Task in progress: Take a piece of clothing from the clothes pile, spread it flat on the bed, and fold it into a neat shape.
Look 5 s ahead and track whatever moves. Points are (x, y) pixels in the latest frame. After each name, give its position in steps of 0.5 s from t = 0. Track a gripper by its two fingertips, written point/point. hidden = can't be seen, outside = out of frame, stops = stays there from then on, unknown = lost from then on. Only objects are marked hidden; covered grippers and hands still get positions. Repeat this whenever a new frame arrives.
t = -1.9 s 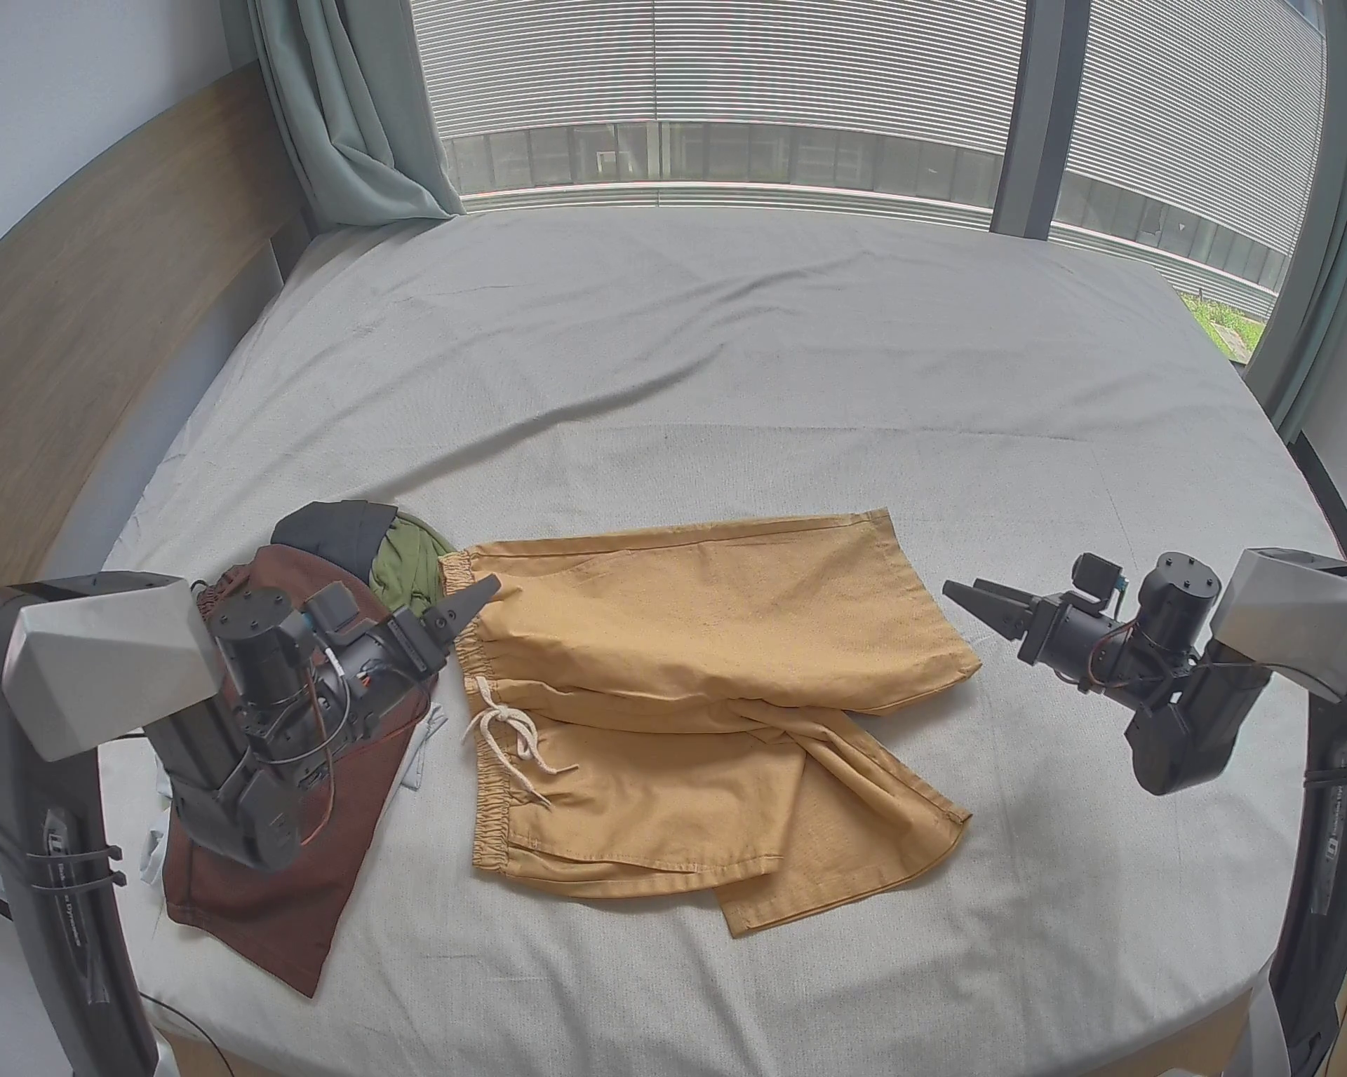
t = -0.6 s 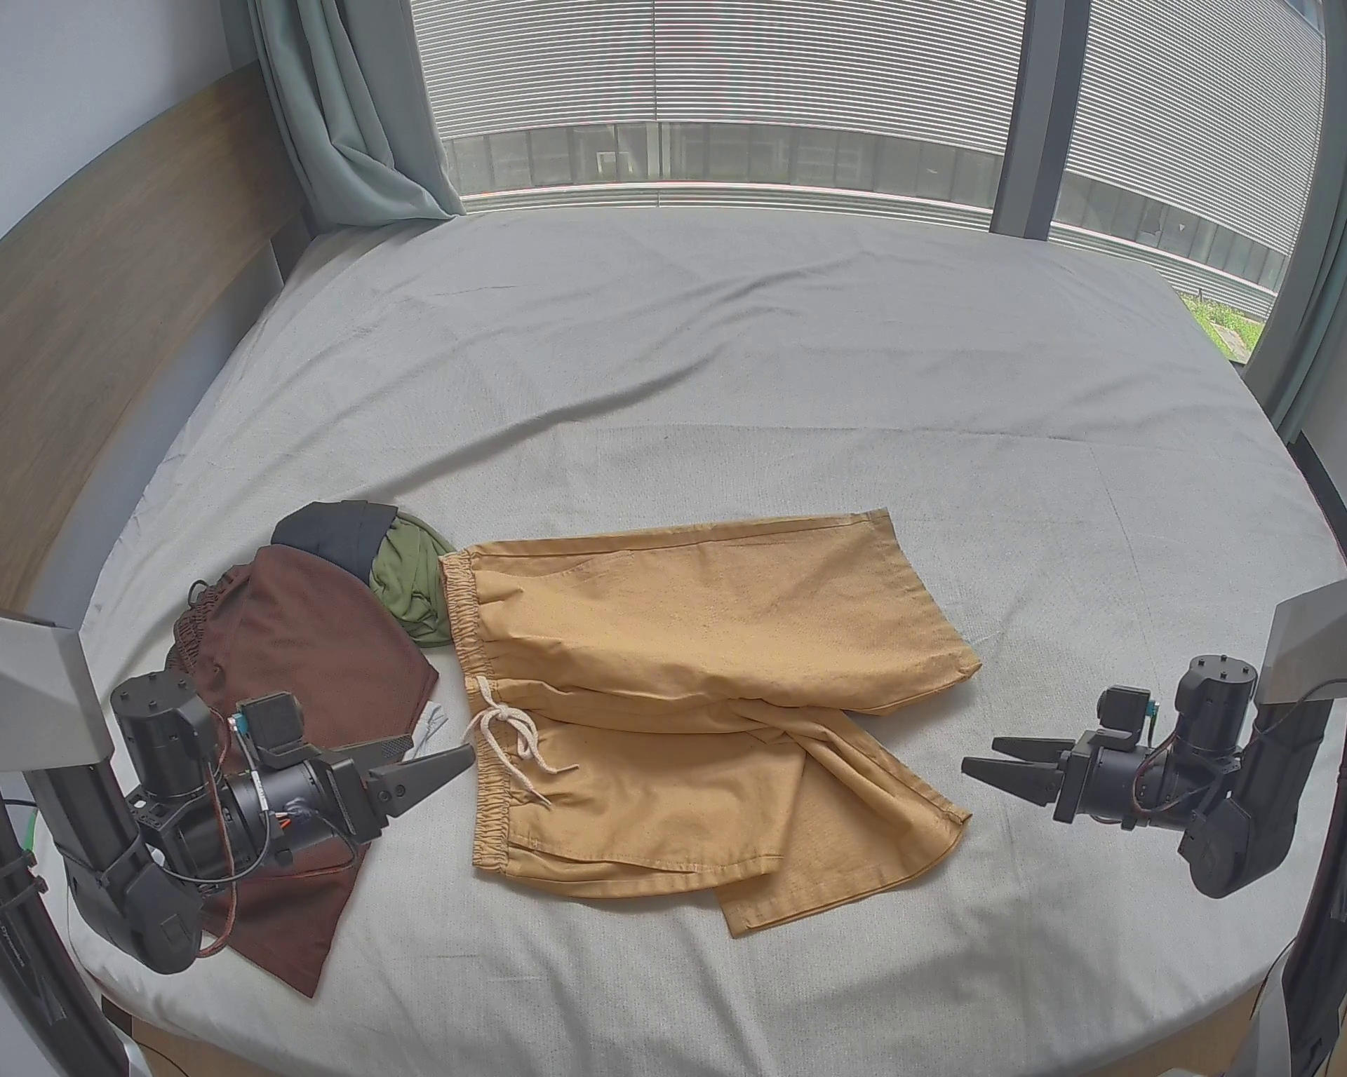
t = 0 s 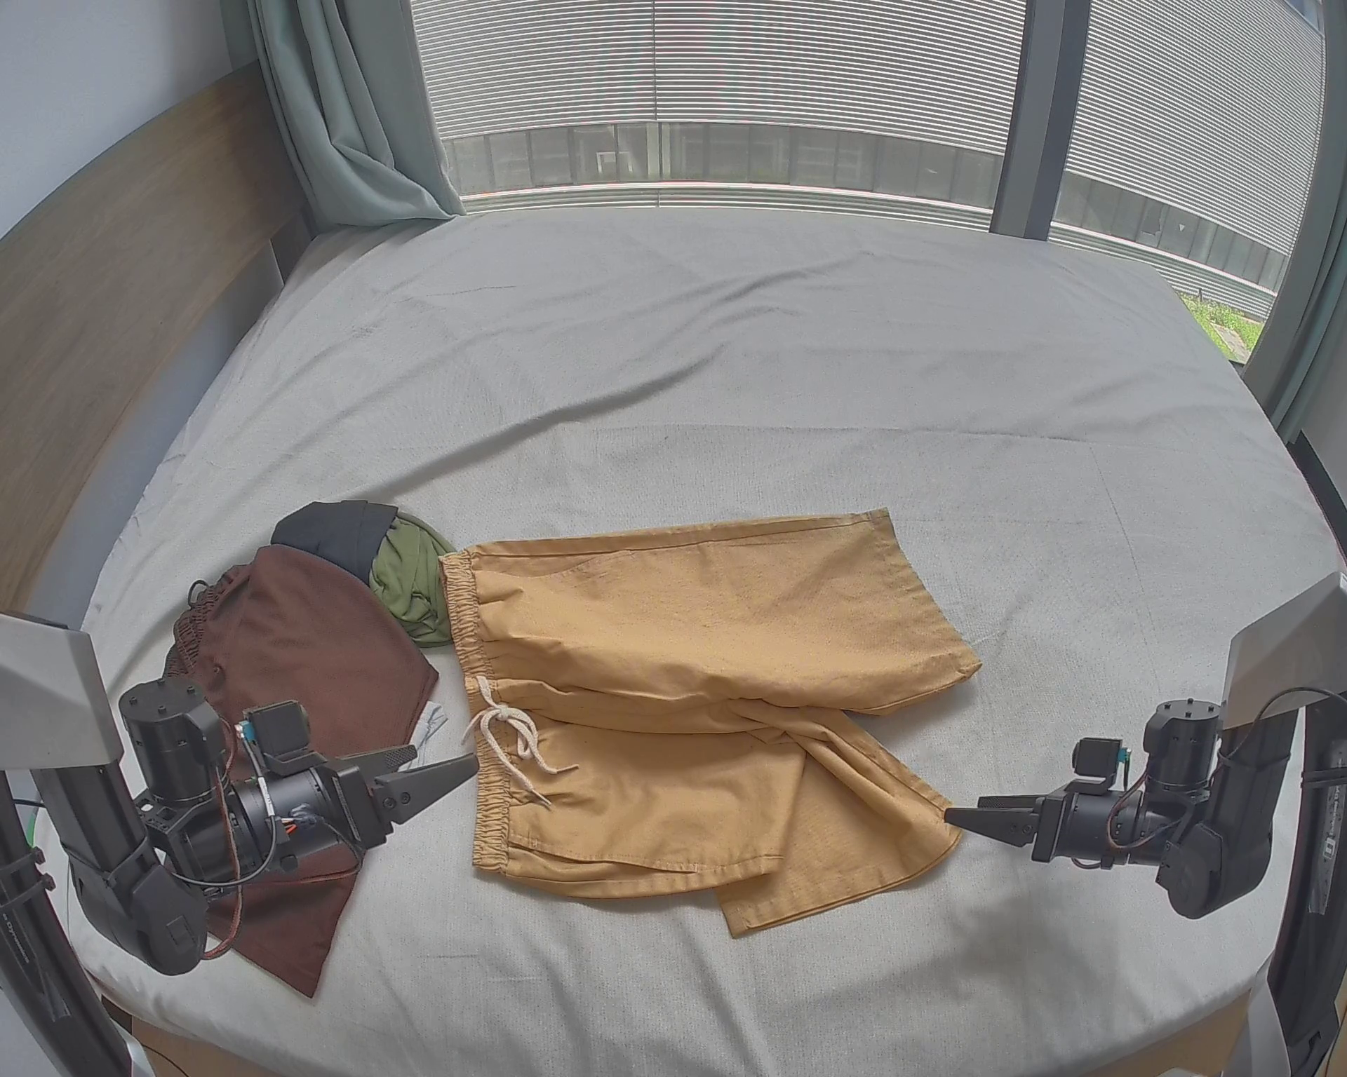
robot's right gripper: (949, 811)/(982, 798) (935, 823)/(970, 817) (948, 824)/(950, 824) (970, 772)/(972, 772) (985, 714)/(987, 714) (982, 683)/(984, 683) (969, 685)/(989, 683) (939, 765)/(979, 753) (911, 828)/(952, 808) (874, 880)/(916, 852) (861, 890)/(898, 864)

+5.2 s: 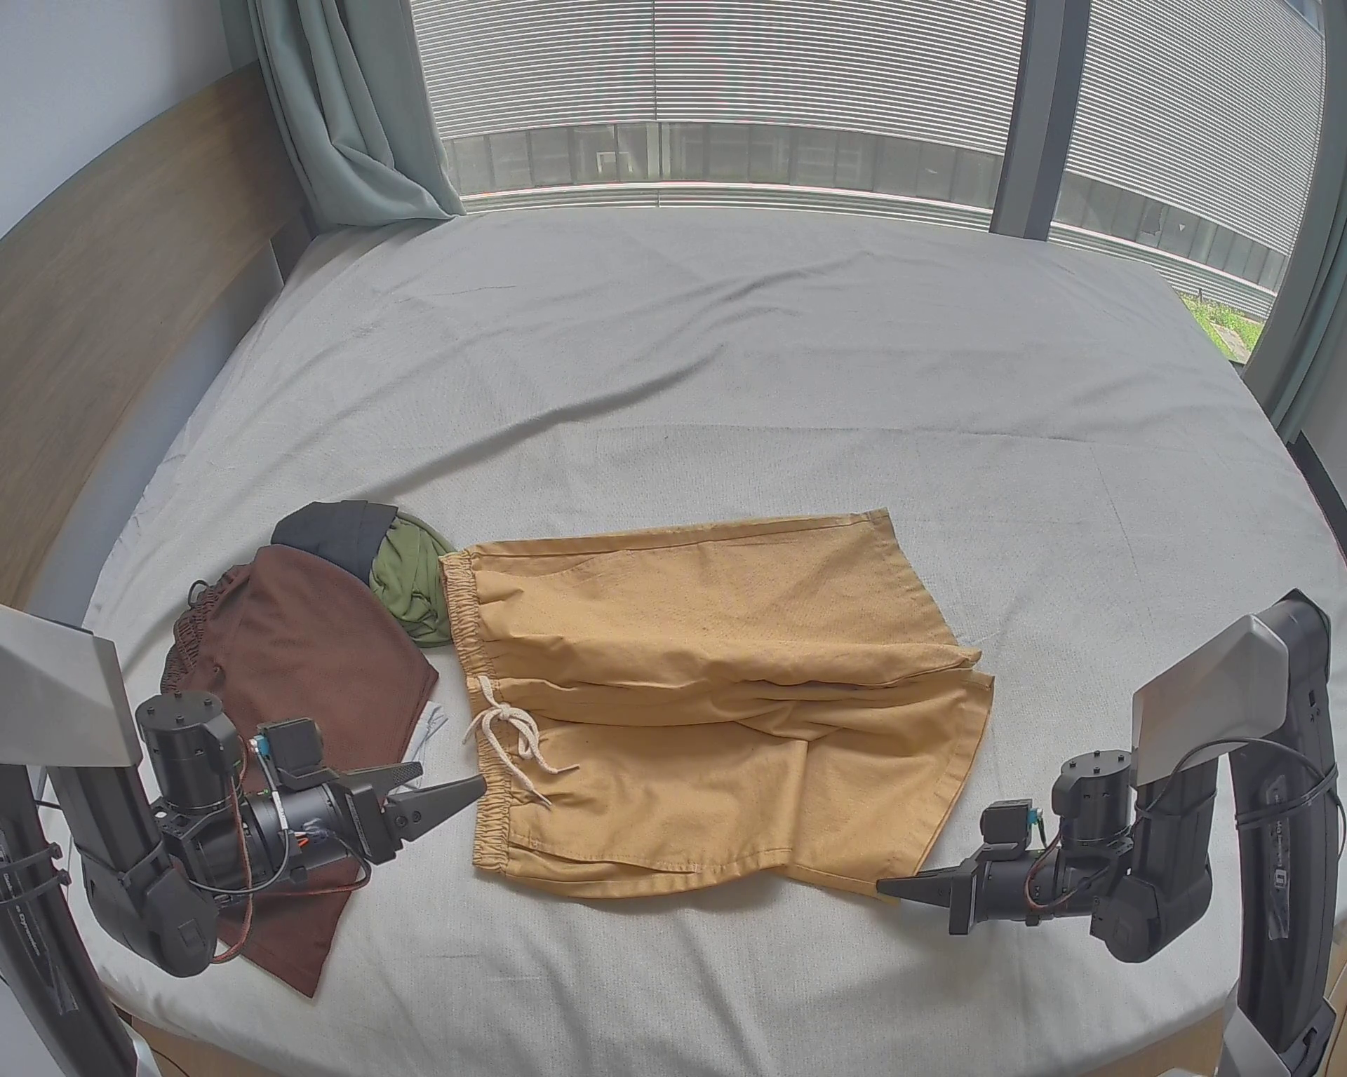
tan drawstring shorts: (709, 705) (716, 709) (718, 711) (718, 711) (718, 711) (718, 711) (720, 711) (718, 724) (716, 736) (714, 747) (714, 747)
robot's left gripper: (421, 770)/(482, 786) (422, 773)/(483, 789) (422, 794)/(482, 805) (432, 819)/(492, 827) (460, 844)/(520, 851) (481, 846)/(545, 852) (513, 859)/(519, 859) (482, 872)/(487, 872) (453, 874)/(458, 875) (448, 882)/(455, 883) (425, 875)/(485, 884)
robot's right gripper: (880, 882)/(882, 880) (933, 900)/(935, 898) (968, 884)/(970, 883) (967, 877)/(970, 876) (967, 874)/(969, 873) (966, 875)/(968, 874) (965, 876)/(968, 875) (977, 886)/(980, 884) (984, 918)/(986, 916) (984, 921)/(990, 916) (959, 931)/(1002, 901)

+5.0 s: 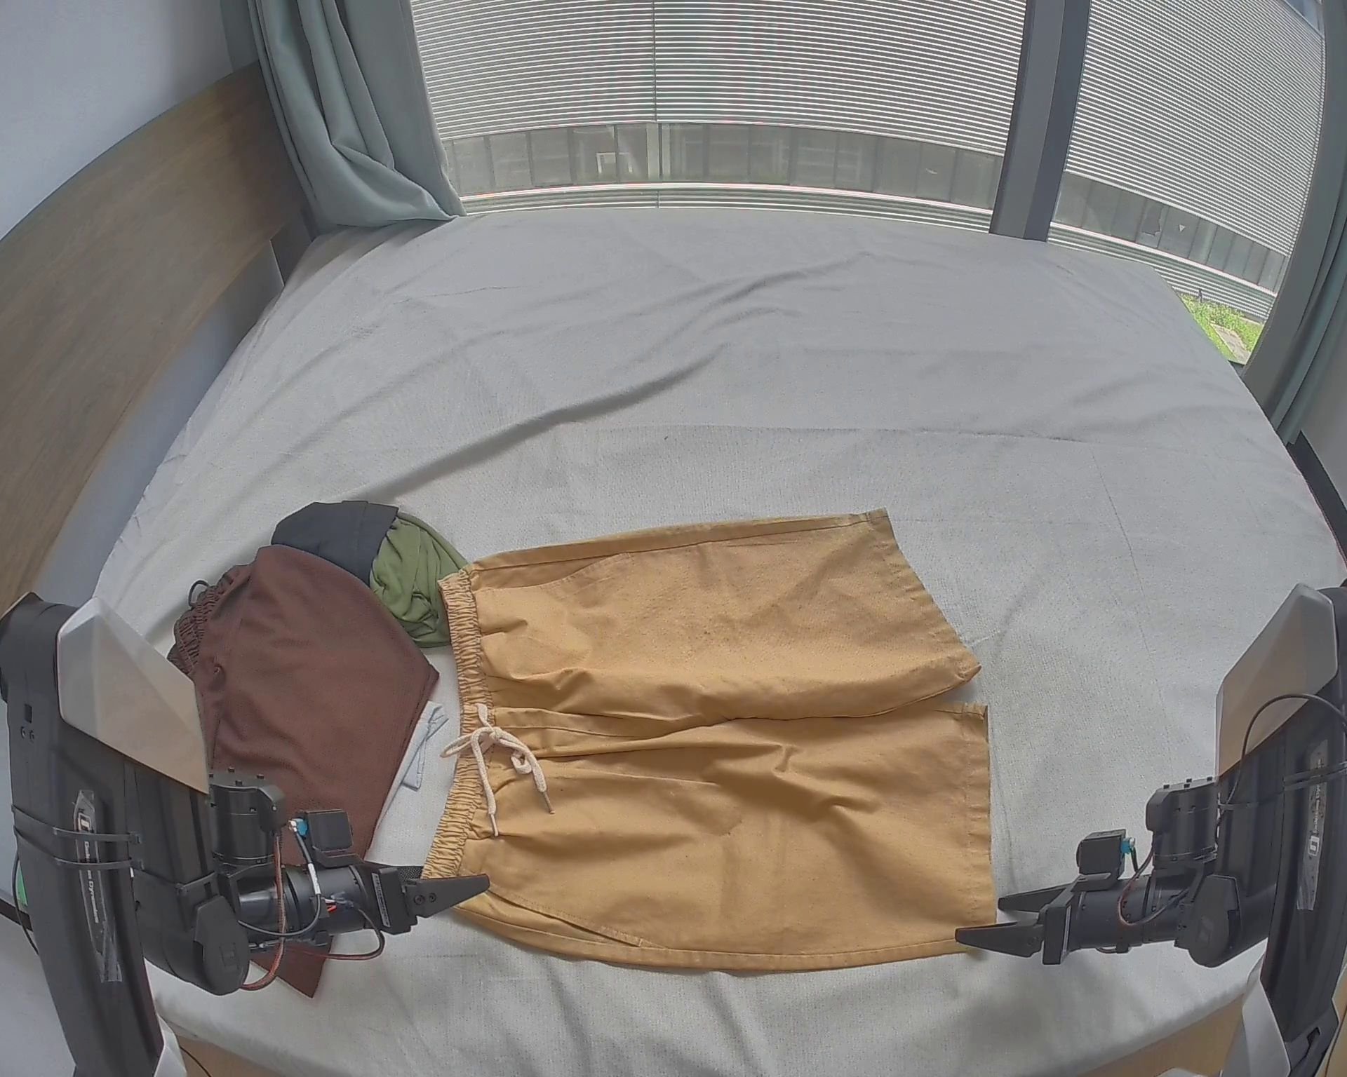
tan drawstring shorts: (714, 747) (714, 747) (714, 747) (714, 747) (714, 750) (714, 749) (714, 744) (715, 734) (716, 720) (717, 712) (715, 695)
robot's left gripper: (425, 875)/(485, 884) (452, 883)/(458, 884) (455, 885)/(460, 886) (455, 884)/(460, 885) (454, 900)/(458, 901) (439, 894)/(443, 895) (439, 850)/(442, 851) (450, 819)/(454, 819) (445, 782)/(448, 782) (438, 760)/(442, 760) (436, 754)/(439, 754)
robot's right gripper: (959, 931)/(1002, 901) (958, 930)/(1000, 899) (953, 934)/(994, 903) (961, 931)/(968, 926) (967, 936)/(969, 934) (970, 929)/(972, 927) (978, 905)/(980, 903) (980, 861)/(982, 859) (992, 827)/(993, 825) (1008, 819)/(1009, 816) (1021, 793)/(1022, 790)

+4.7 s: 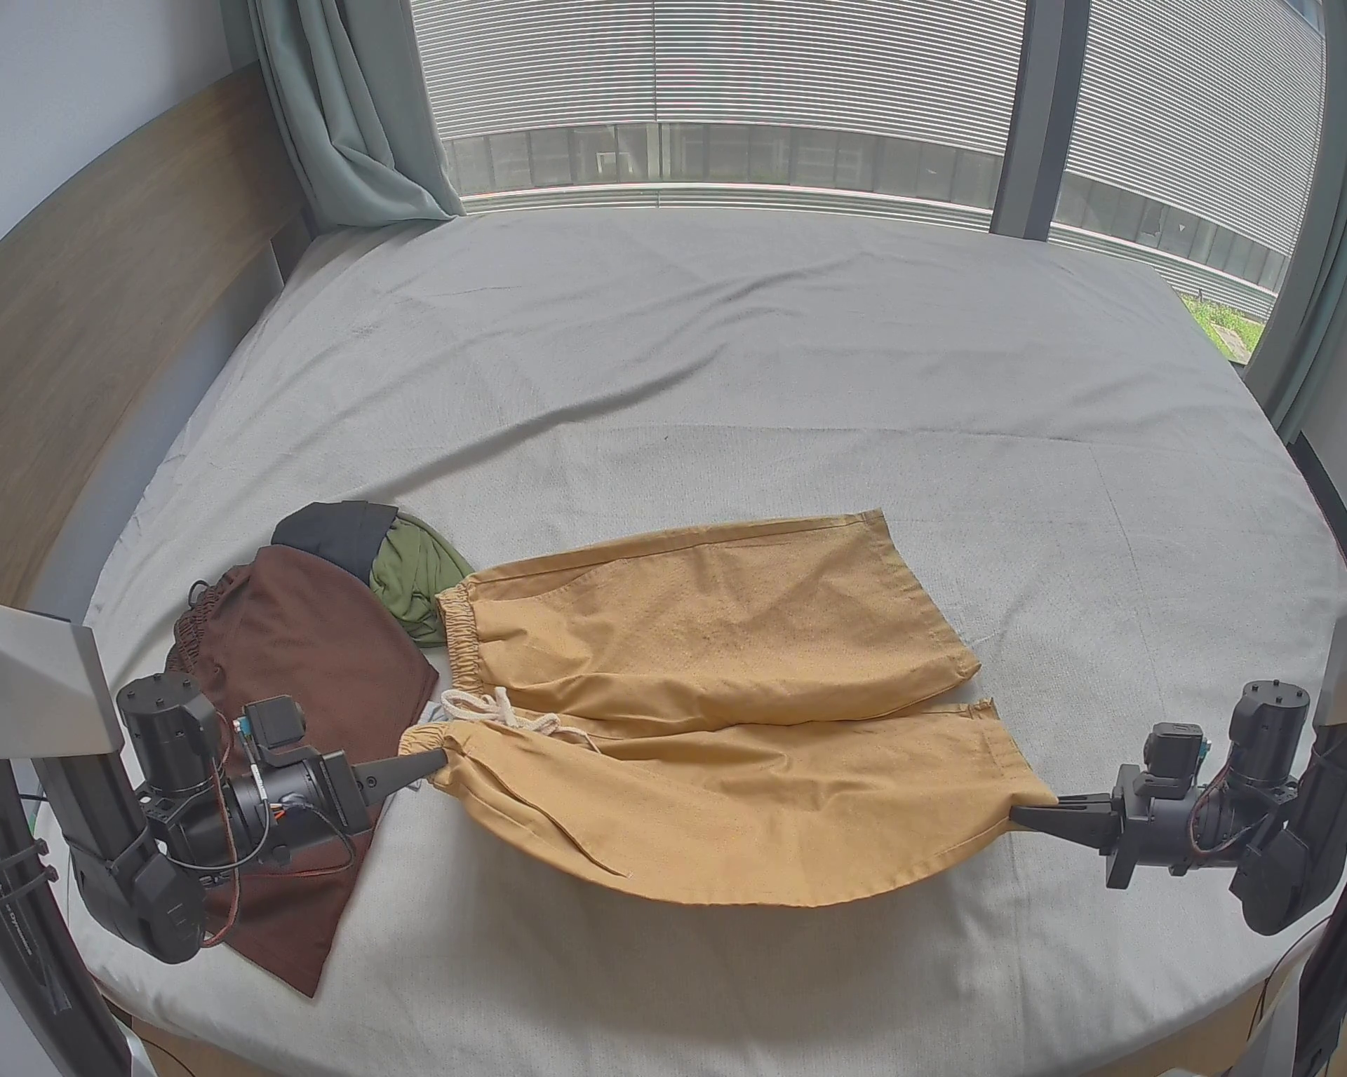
tan drawstring shorts: (718, 709) (714, 686) (709, 663) (708, 652) (707, 642) (711, 635) stops
robot's left gripper: (438, 759)/(442, 759) (434, 751)/(438, 750) (420, 711)/(424, 709) (410, 681)/(413, 679) (409, 666)/(412, 663) (406, 633)/(409, 629) (415, 627)/(418, 624) (425, 619)/(428, 615) (432, 611)/(435, 607) (437, 601)/(441, 597) (443, 600)/(447, 596)
robot's right gripper: (1013, 811)/(1014, 808) (1022, 772)/(1023, 769) (1015, 699)/(1016, 697) (1008, 632)/(1009, 631) (1005, 595)/(1006, 594) (993, 548)/(994, 548) (976, 521)/(977, 521) (959, 494)/(960, 495) (941, 489)/(942, 490) (916, 482)/(918, 482) (908, 480)/(911, 482)

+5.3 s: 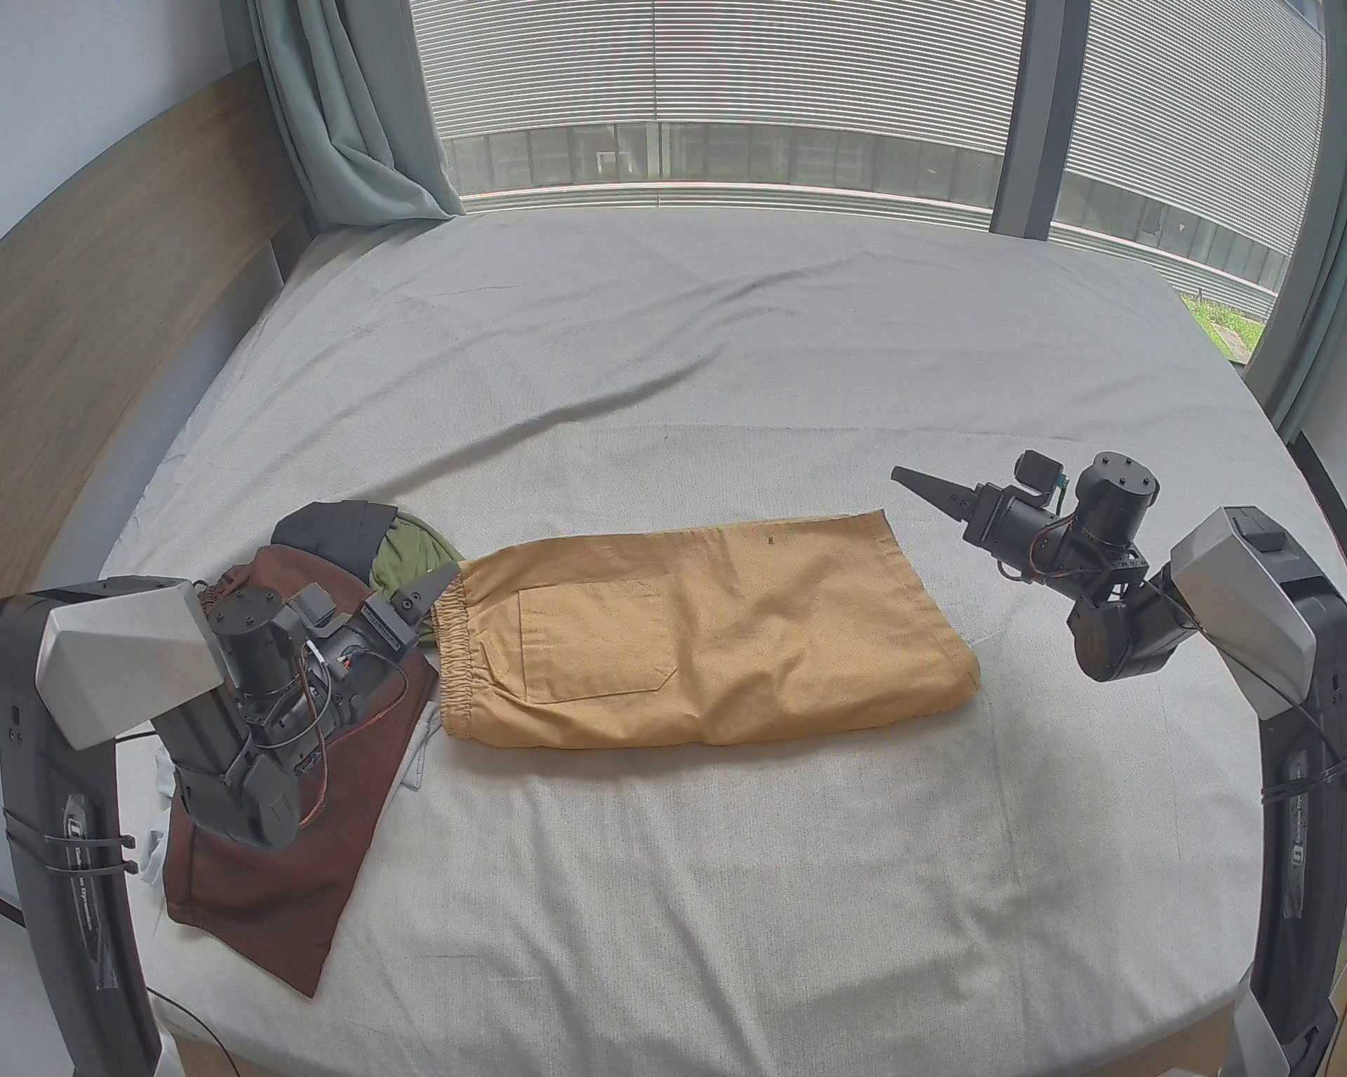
tan drawstring shorts: (705, 635) (705, 635) (705, 635) (705, 635) (705, 635) (705, 635) (705, 635) (705, 635) (706, 636) (711, 642) (727, 666)
robot's left gripper: (419, 618)/(456, 572) (399, 605)/(438, 554) (394, 614)/(447, 587) (399, 637)/(464, 637) (398, 637)/(469, 652) (394, 632)/(465, 645) (394, 631)/(464, 644) (395, 634)/(465, 647) (395, 635)/(465, 648) (398, 639)/(468, 652) (404, 641)/(472, 656)
robot's right gripper: (897, 472)/(923, 484) (890, 517)/(917, 527) (883, 583)/(912, 584) (863, 639)/(910, 640) (860, 682)/(914, 685) (852, 718)/(907, 721) (832, 710)/(886, 718) (793, 683)/(844, 696) (784, 670)/(835, 688) (808, 688)/(811, 689) (833, 720)/(836, 721)

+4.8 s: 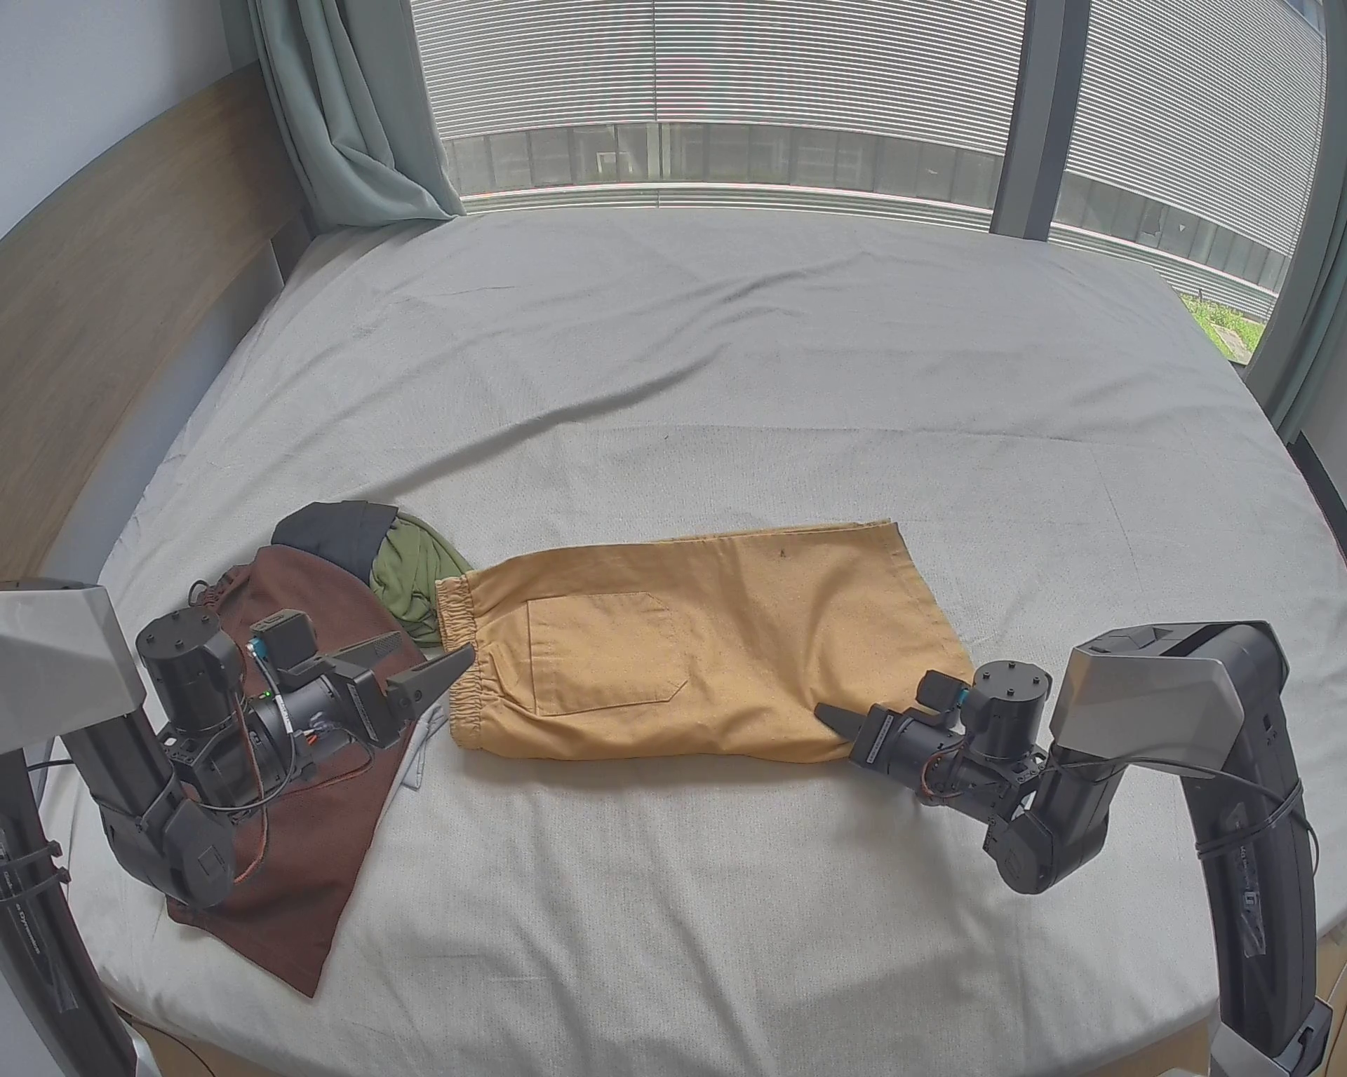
tan drawstring shorts: (716, 648) (743, 692) (772, 749) stops
robot's left gripper: (402, 641)/(471, 654) (409, 641)/(474, 656) (416, 633)/(476, 649) (420, 636)/(474, 657) (420, 641)/(473, 662) (422, 651)/(475, 673) (425, 668)/(477, 693) (433, 689)/(482, 714) (448, 730)/(497, 747) (471, 765)/(528, 774) (506, 804)/(563, 797)
robot's right gripper: (820, 705)/(824, 706) (853, 759)/(857, 760) (886, 825)/(890, 825) (862, 836)/(917, 840) (842, 910)/(907, 901) (823, 889)/(879, 866) (930, 802)/(950, 784) (986, 746)/(998, 724) (1001, 708)/(1009, 683) stops

